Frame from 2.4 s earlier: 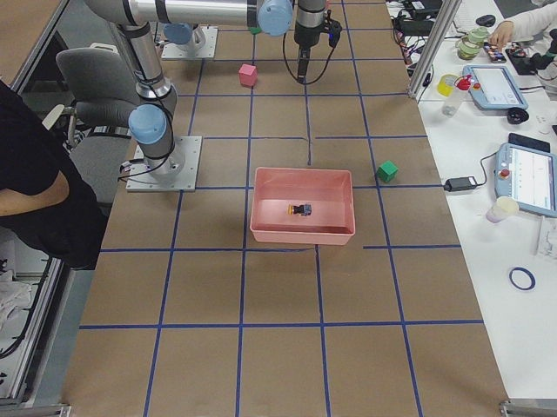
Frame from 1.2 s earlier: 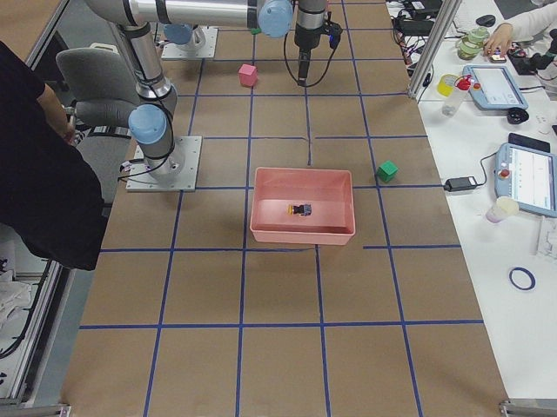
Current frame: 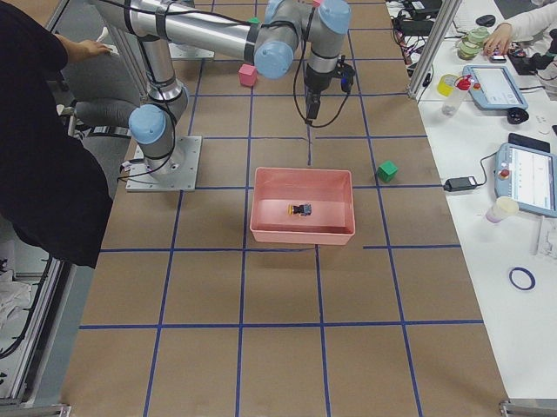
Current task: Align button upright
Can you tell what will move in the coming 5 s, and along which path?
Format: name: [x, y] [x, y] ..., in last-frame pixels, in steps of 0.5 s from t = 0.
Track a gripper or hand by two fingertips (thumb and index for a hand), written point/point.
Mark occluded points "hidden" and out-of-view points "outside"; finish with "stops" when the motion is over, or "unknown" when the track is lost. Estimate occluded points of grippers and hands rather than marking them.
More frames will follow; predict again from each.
black push button with yellow cap: [300, 209] [300, 209] [300, 209] [300, 209] [300, 209] [300, 209] [305, 202] [311, 192] [317, 182] [326, 142] [329, 108]
robot's right gripper: [309, 108]/[309, 127] [311, 164]/[310, 185] [311, 187]/[308, 207] [310, 191]/[307, 213] [309, 192]/[306, 214] [307, 195]/[304, 216] [305, 198]/[303, 215] [309, 200]/[308, 209] [319, 181]/[318, 191] [332, 140]/[333, 149] [333, 104]/[334, 111]

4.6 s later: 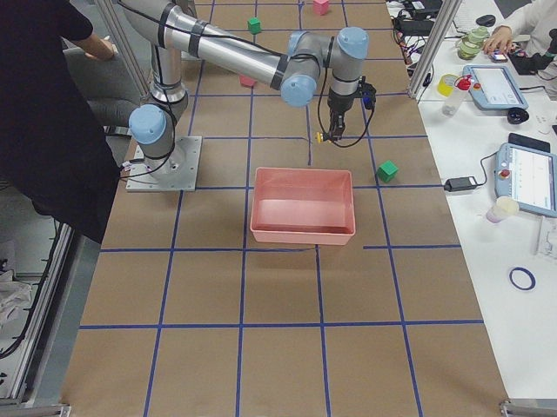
black push button with yellow cap: [327, 136] [329, 103] [327, 95] [326, 90] stops
hand on the right: [503, 49]/[489, 52] [502, 48]/[490, 50] [501, 46]/[490, 47] [500, 44]/[490, 44] [499, 44]/[490, 43] stops
robot's right gripper: [332, 134]/[333, 142] [333, 100]/[334, 107] [331, 84]/[332, 91] [331, 82]/[331, 89] [328, 84]/[328, 90] [327, 80]/[327, 92] [327, 73]/[329, 88] [325, 82]/[325, 98] [313, 75]/[311, 92] stops

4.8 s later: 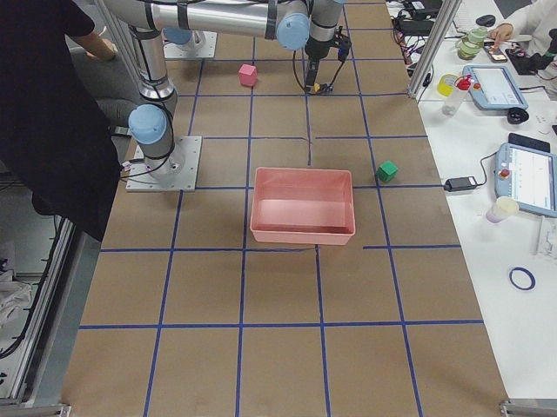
hand on the right: [498, 43]/[488, 37] [498, 43]/[491, 44] [502, 44]/[496, 47] [507, 42]/[501, 45] [514, 30]/[507, 28] [518, 29]/[512, 26] [521, 37]/[515, 34] [523, 44]/[518, 42] stops
robot's left gripper: outside outside outside outside outside outside outside/[308, 6] [306, 29]/[308, 39] [310, 55]/[314, 64] [316, 72]/[319, 81] [318, 78]/[320, 89]

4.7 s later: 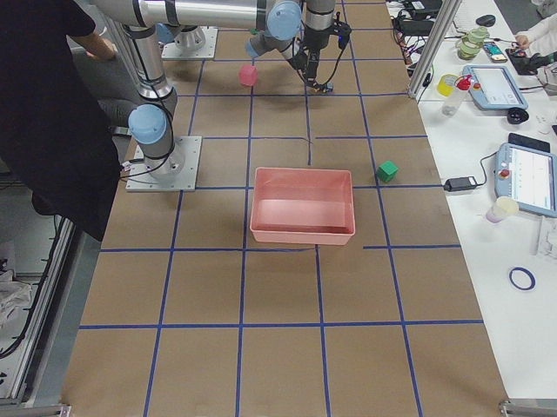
black push button with yellow cap: [323, 88] [323, 88] [323, 88] [323, 85] [323, 80] [316, 81] [307, 84] [307, 86] stops
robot's left gripper: [317, 76]/[320, 86] [320, 80]/[321, 91] [320, 83]/[321, 93] [323, 82]/[323, 87] [321, 76]/[322, 81] [307, 80]/[312, 83] [303, 82]/[310, 84] [304, 85]/[311, 87] [302, 84]/[310, 87] [302, 83]/[310, 86] [304, 66]/[319, 71]
robot's right gripper: [312, 68]/[310, 85] [311, 69]/[309, 85] [310, 70]/[308, 87] [307, 75]/[305, 91] [309, 75]/[307, 90] [308, 77]/[306, 92] stops

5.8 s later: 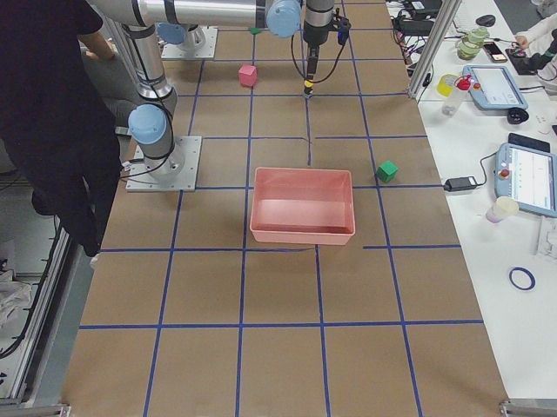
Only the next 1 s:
robot's left gripper: [291, 7]/[295, 17] outside outside

